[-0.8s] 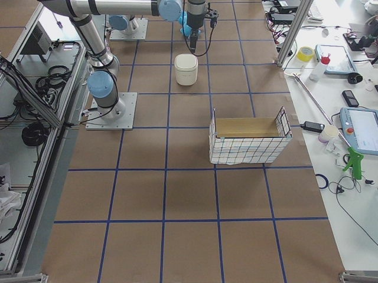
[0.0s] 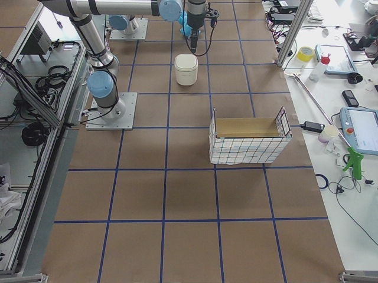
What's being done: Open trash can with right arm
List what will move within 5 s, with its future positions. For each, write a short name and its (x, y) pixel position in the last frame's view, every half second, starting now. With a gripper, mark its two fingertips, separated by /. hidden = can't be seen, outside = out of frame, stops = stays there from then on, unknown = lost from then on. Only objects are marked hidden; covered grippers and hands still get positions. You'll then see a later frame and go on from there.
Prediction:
black robot gripper: (193, 49)/(193, 48) (193, 49)/(193, 48) (193, 49)/(193, 48) (193, 49)/(193, 48) (193, 49)/(193, 48) (192, 50)/(192, 49) (192, 50)/(192, 49) (191, 52)/(191, 51) (189, 53)/(189, 52) (188, 55)/(188, 54) (188, 58)/(188, 57)

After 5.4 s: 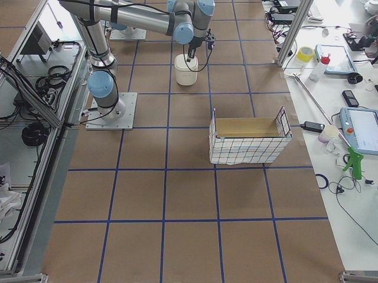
black robot gripper: (188, 62)/(188, 61) (187, 64)/(187, 63) (187, 66)/(187, 65) (186, 67)/(186, 66) (186, 68)/(186, 67) (190, 64)/(190, 62) (195, 59)/(195, 57) (201, 54)/(201, 52) (200, 52)/(200, 51) (200, 51)/(200, 49) (199, 49)/(199, 48)

